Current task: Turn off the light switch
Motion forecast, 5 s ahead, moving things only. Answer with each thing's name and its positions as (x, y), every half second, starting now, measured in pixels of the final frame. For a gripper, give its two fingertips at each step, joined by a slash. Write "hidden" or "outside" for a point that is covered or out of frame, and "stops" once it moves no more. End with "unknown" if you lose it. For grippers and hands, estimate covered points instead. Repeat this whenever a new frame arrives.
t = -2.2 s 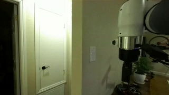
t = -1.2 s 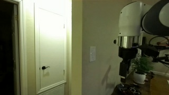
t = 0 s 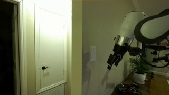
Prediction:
gripper: (115, 66)/(109, 69) (111, 64)/(105, 66) (103, 60)/(99, 61) (98, 57)/(97, 57) (97, 56)/(97, 56) stops

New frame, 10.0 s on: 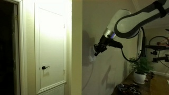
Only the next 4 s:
gripper: (96, 56)/(95, 56) (95, 56)/(94, 56) (95, 56)/(95, 56) (95, 56)/(95, 56) (95, 56)/(95, 56) (97, 55)/(97, 55) (99, 57)/(98, 57) (105, 66)/(105, 66) (118, 69)/(114, 71)

